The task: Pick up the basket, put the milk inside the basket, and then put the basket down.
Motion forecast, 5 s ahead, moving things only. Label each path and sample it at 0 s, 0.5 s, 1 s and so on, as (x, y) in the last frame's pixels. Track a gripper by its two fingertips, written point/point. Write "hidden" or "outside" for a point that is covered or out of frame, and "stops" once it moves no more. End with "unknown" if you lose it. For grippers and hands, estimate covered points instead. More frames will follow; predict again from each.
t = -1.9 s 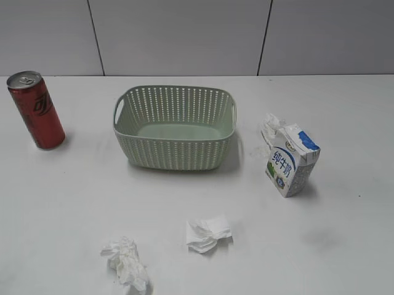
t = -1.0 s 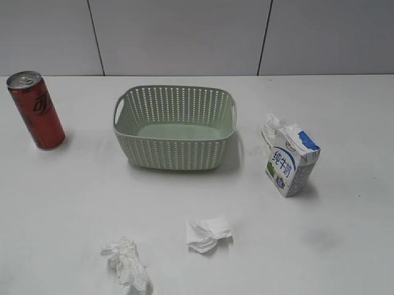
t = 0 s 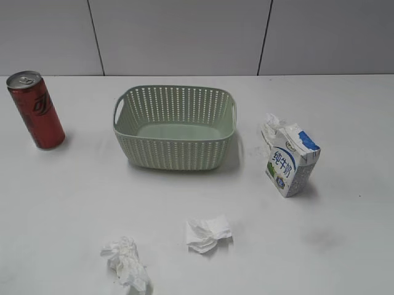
green plastic basket: (175, 127) (175, 127) (175, 127) (175, 127) (174, 127) (168, 118) (166, 109) (165, 101) (164, 93) stops
robot's left gripper: outside outside (52, 54)/(92, 58) (102, 106)/(131, 111) (121, 121)/(129, 122) (119, 107)/(119, 107) (112, 88)/(112, 88) stops
robot's right gripper: outside outside outside outside outside outside outside outside outside (362, 48)/outside (278, 98)/(309, 93)

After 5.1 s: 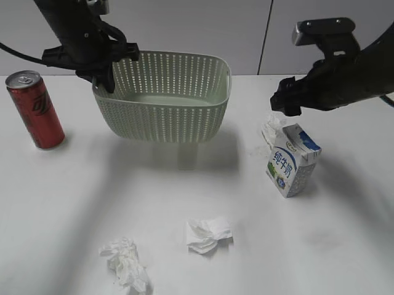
robot's right gripper: (274, 105)/(305, 100) (284, 114)/(284, 114) (275, 114)/(292, 112) (265, 105)/(297, 101) (300, 110)/(335, 101) (389, 182)/outside outside outside outside outside (321, 121)/(361, 107)

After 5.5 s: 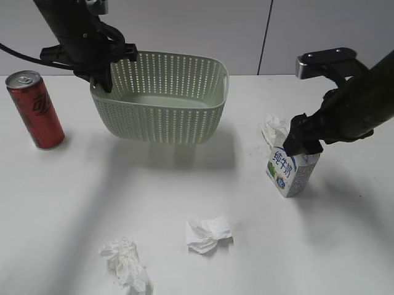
green plastic basket: (160, 97) (160, 97) (159, 97) (161, 95) (162, 97) (162, 99) (168, 109) (173, 121) stops
white and blue milk carton: (292, 160) (295, 159) (297, 142) (255, 32) (222, 61) (189, 90) (187, 104) (191, 116) stops
robot's left gripper: (108, 90)/(108, 90) (108, 90)/(108, 90) (107, 89)/(107, 89) (109, 88)/(109, 88) (112, 89)/(112, 89) (110, 90)/(110, 90) (116, 96)/(116, 96) (128, 119)/(128, 119) (107, 114)/(139, 113) (64, 43)/(106, 45) outside/(42, 5)
robot's right gripper: (287, 150)/(321, 141) (284, 167)/(305, 162) (285, 150)/(301, 146) (233, 32)/(251, 27) (175, 96)/(189, 88) (168, 86)/(192, 71) (269, 5)/outside (342, 70)/(381, 54) (338, 69)/(377, 53) (332, 67)/(372, 54) outside

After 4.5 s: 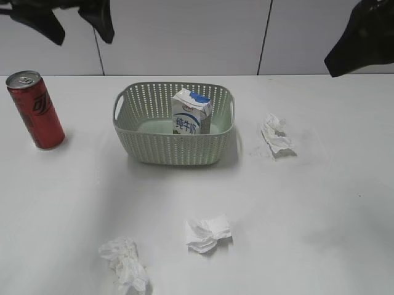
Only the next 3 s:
robot's left gripper: (62, 38)/(105, 41) outside/(35, 9) outside outside outside outside outside
robot's right gripper: (332, 67)/(372, 54) outside outside outside outside outside outside

